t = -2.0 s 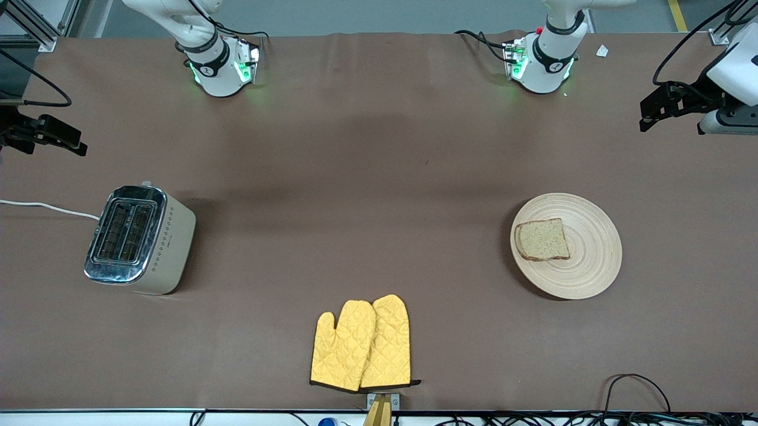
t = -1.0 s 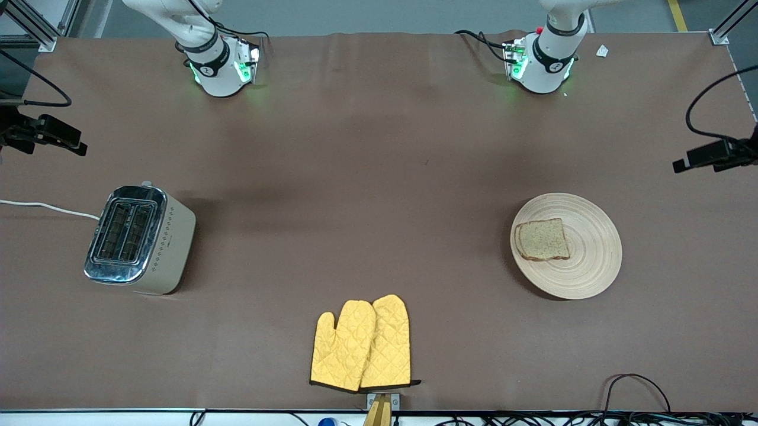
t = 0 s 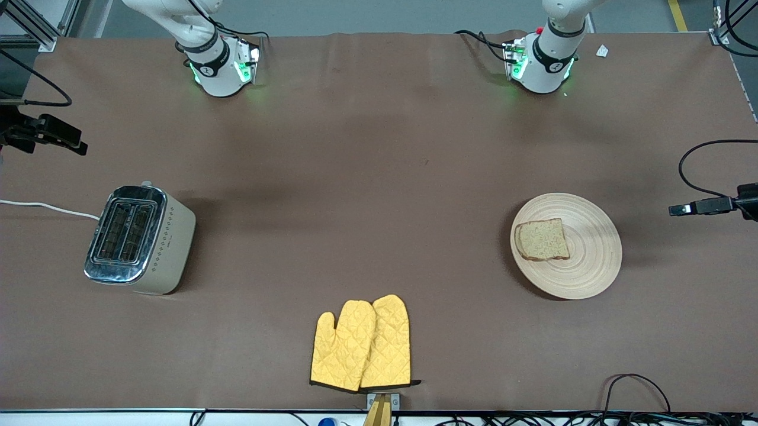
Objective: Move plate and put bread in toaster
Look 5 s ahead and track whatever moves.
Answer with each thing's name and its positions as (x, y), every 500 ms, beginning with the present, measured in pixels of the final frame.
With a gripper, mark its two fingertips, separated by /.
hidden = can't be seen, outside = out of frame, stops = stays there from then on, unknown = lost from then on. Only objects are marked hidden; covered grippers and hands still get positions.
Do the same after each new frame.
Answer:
round wooden plate: (566, 246) (566, 246) (566, 246) (566, 246) (566, 246) (566, 246) (566, 246) (566, 246) (552, 241) (533, 233) (487, 225)
slice of bread: (541, 239) (541, 239) (541, 239) (541, 239) (541, 239) (541, 239) (541, 240) (542, 242) (528, 236) (509, 228) (463, 220)
robot's left gripper: (670, 212)/(677, 212) (647, 224)/(649, 229) (636, 231)/(637, 236) (623, 235)/(622, 239) (617, 237)/(616, 240) (614, 241)/(613, 243) (610, 243)/(610, 244) (607, 243)/(607, 244) (606, 245)/(606, 245) (583, 243)/(583, 244) (531, 232)/(532, 233)

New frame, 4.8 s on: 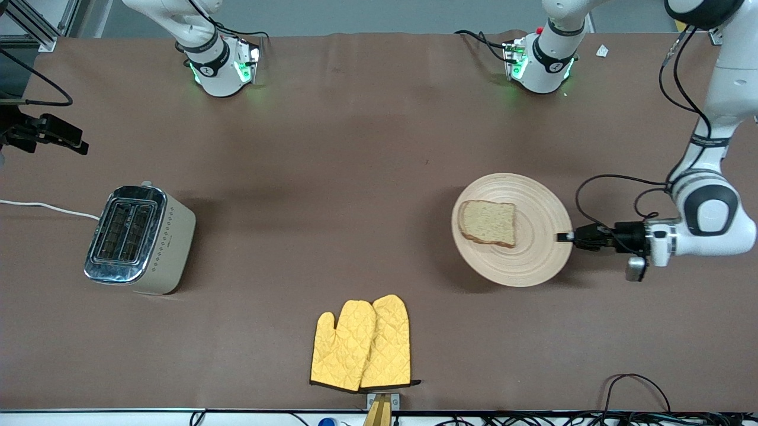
round wooden plate: (512, 230) (446, 218) (384, 207) (361, 205) stops
slice of bread: (487, 224) (424, 213) (364, 202) (341, 201) stops
robot's left gripper: (558, 238)/(559, 239) (490, 216)/(490, 217) (428, 212)/(429, 213) (401, 211)/(403, 212) (400, 214)/(401, 215) (399, 221)/(405, 225) (437, 261)/(453, 264) (507, 274)/(529, 274) (579, 231)/(618, 232) (639, 193)/(690, 190) (649, 146)/(702, 144)
robot's right gripper: (37, 149)/(85, 150) (35, 148)/(84, 150) (26, 148)/(74, 152) (27, 149)/(75, 152) (79, 165)/(124, 164) (175, 193)/(214, 196) (251, 199)/(285, 206) (293, 197)/(325, 205) (298, 194)/(326, 201) (300, 197)/(322, 202) (302, 198)/(319, 203)

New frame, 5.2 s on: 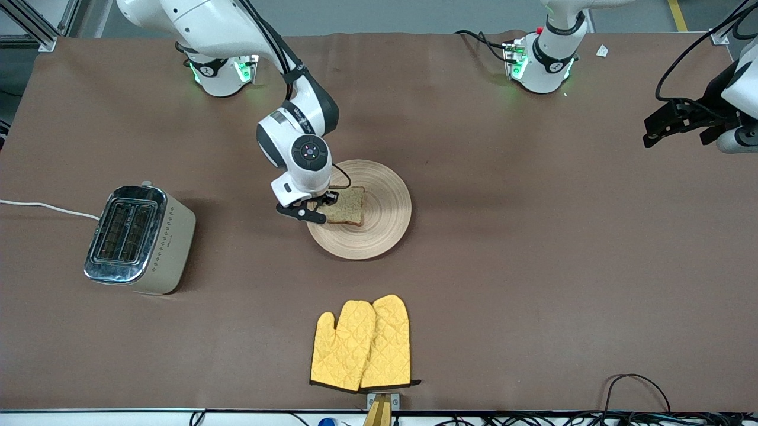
slice of bread: (339, 205) (339, 205) (339, 205) (339, 205) (338, 206) (338, 206) (340, 208) (338, 210) (317, 205) (257, 203) (172, 215)
robot's left gripper: (647, 143)/(700, 141) (648, 150)/(701, 148) (643, 150)/(696, 149) (632, 156)/(684, 156) (630, 160)/(682, 160) stops
robot's right gripper: (303, 198)/(319, 203) (303, 198)/(320, 202) (304, 198)/(320, 203) (308, 199)/(319, 202) (309, 200)/(318, 202) (313, 201)/(314, 201) (315, 203)/(316, 203) (314, 201)/(315, 201) (305, 190)/(306, 190) (235, 184)/(236, 184) (158, 195)/(159, 195)

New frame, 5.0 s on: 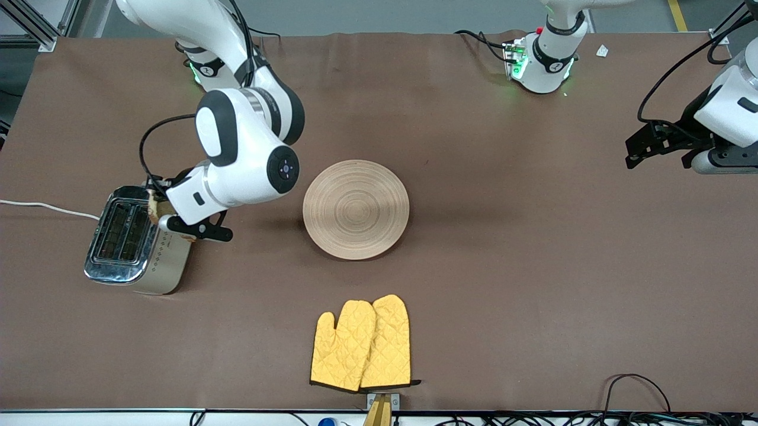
slice of bread: (168, 215) (128, 216) (104, 219) (114, 227) (117, 231) (121, 234) (126, 236) stops
robot's right gripper: (155, 196)/(156, 196) (117, 205)/(118, 205) (90, 208)/(91, 209) (105, 216)/(106, 217) (106, 222)/(107, 222) (103, 220)/(114, 224) (112, 215)/(150, 227) (130, 199)/(172, 216) (124, 177)/(170, 194) (25, 174)/(71, 181) (24, 171)/(70, 175)

